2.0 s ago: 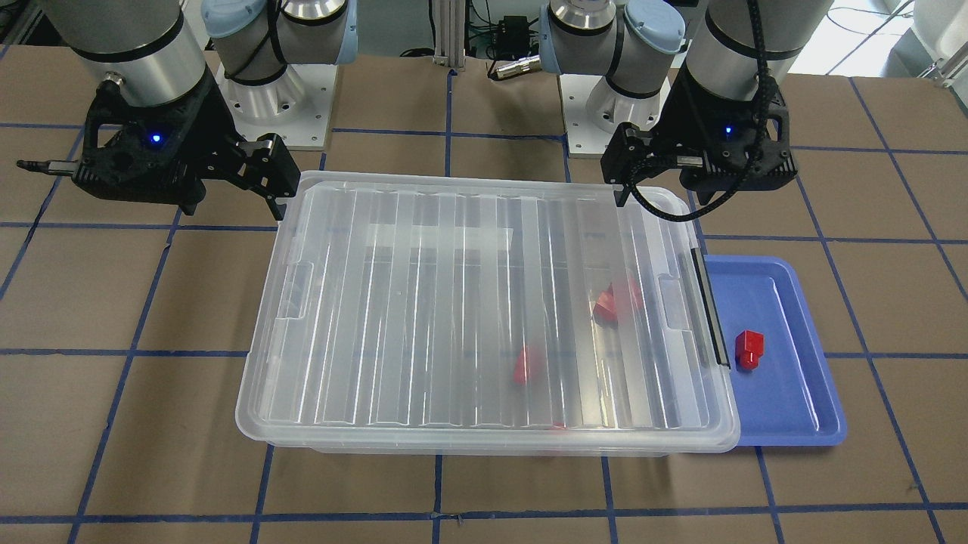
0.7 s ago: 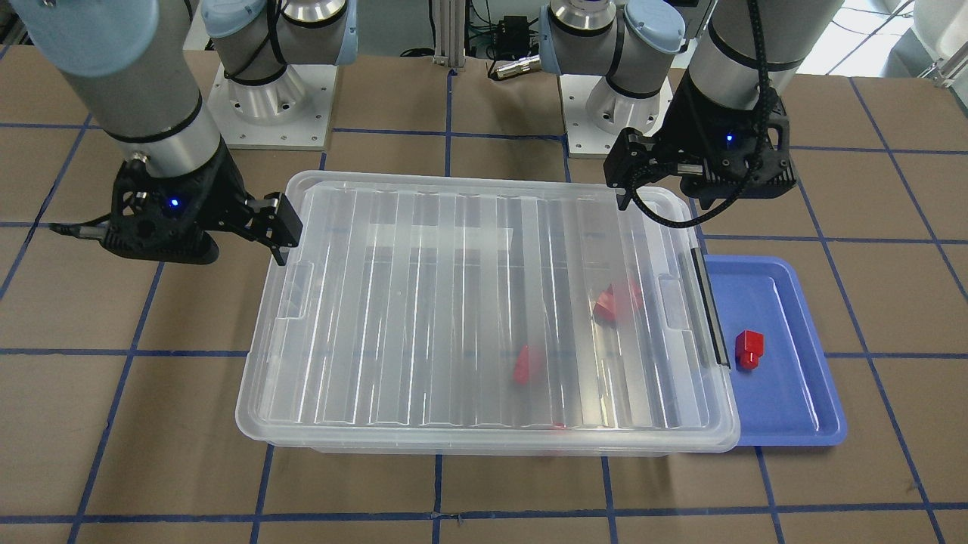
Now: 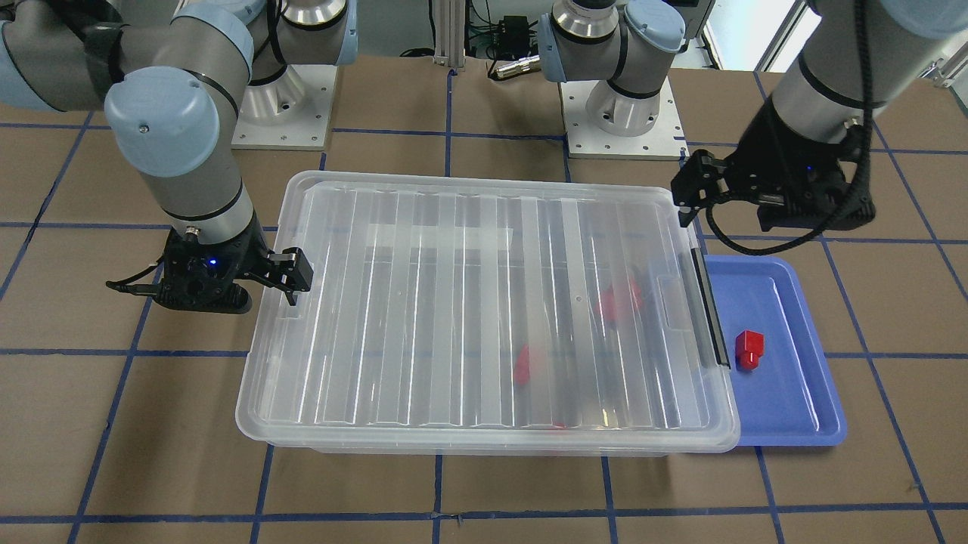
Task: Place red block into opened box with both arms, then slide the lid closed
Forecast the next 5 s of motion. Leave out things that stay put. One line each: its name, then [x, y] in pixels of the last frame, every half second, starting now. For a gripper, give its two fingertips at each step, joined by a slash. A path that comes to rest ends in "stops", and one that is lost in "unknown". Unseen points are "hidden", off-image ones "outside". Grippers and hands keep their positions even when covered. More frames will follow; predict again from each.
clear plastic lid: [486, 307] [463, 307] [440, 307] [409, 307] [378, 306] [358, 305] [337, 304] [331, 303] stops
red block: [749, 349] [749, 349] [749, 349] [749, 349] [750, 349] [754, 350] [758, 351] [751, 329] [730, 317] [675, 327] [632, 336]
robot's left gripper: [758, 225]/[685, 221] [828, 271]/[762, 261] [833, 309]/[773, 296] [809, 324]/[754, 311] [786, 340]/[735, 328] [765, 343]/[722, 333] [763, 343]/[744, 339] [814, 325]/[792, 320] [718, 299]/[694, 297] [653, 310]/[630, 310] [636, 328]/[615, 328]
robot's right gripper: [290, 297]/[223, 293] [273, 299]/[204, 293] [240, 302]/[169, 292] [200, 305]/[128, 291] [173, 305]/[102, 288] [149, 301]/[76, 284] [128, 296]/[51, 280] [117, 294]/[38, 279] [112, 292]/[31, 277] [160, 271]/[72, 263] [259, 220]/[181, 215]

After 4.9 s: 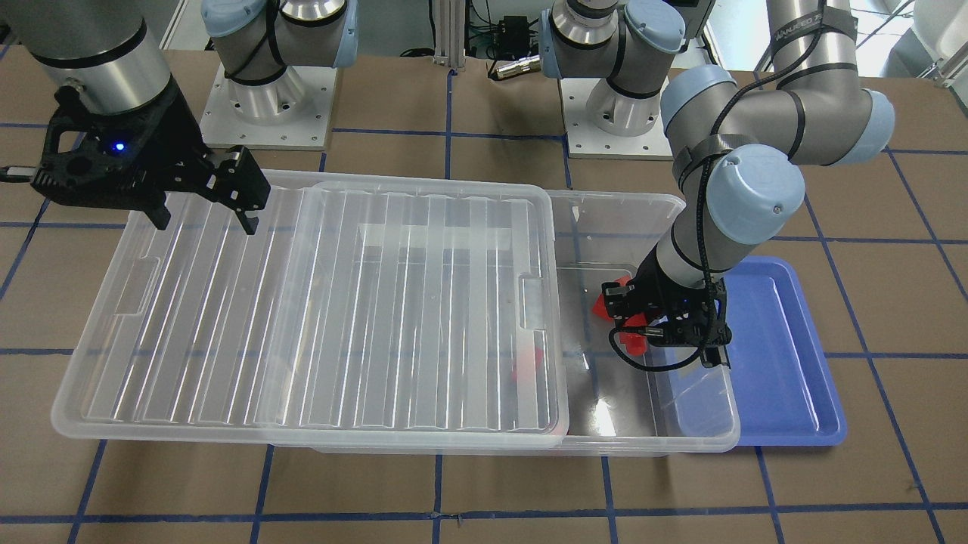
clear plastic lid: [327, 302] [327, 302] [327, 302] [327, 302] [327, 302] [327, 302] [327, 302] [327, 302] [355, 303] [404, 305] [443, 307]
red block: [635, 334] [623, 341] [611, 347] stops
robot's left gripper: [640, 322]/[618, 322] [627, 336]/[607, 337] [632, 341]/[599, 340] [667, 332]/[606, 331] [698, 265]/[629, 264] [699, 217]/[624, 213] [699, 209]/[624, 205] [702, 200]/[626, 196] [704, 196]/[628, 191] [696, 193]/[621, 188] [693, 184]/[620, 179]
robot's right gripper: [247, 230]/[166, 225] [265, 212]/[188, 205] [256, 204]/[178, 194] [251, 204]/[173, 194] [152, 213]/[68, 204] [50, 222]/outside [74, 247]/[1, 244] [100, 251]/[32, 250] [128, 259]/[62, 259] [182, 270]/[116, 270] [228, 271]/[161, 274]

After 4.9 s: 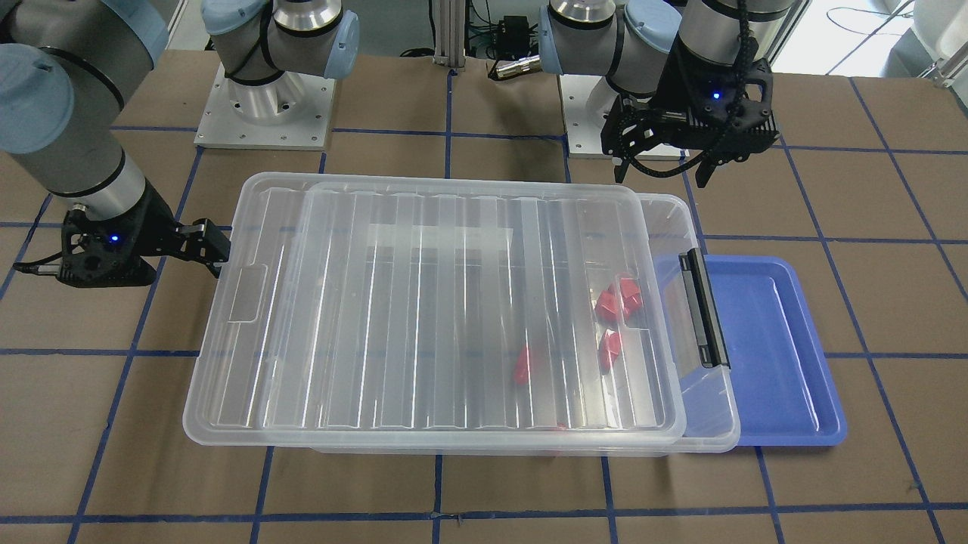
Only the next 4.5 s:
clear plastic lid: [439, 307] [453, 307] [467, 307] [479, 307] stops
robot's right gripper: [217, 271]/[150, 274] [249, 270]/[183, 275] [253, 271]/[186, 277] [250, 235]/[171, 241] [259, 187]/[176, 189] [262, 186]/[180, 187] [260, 203]/[177, 200] stops

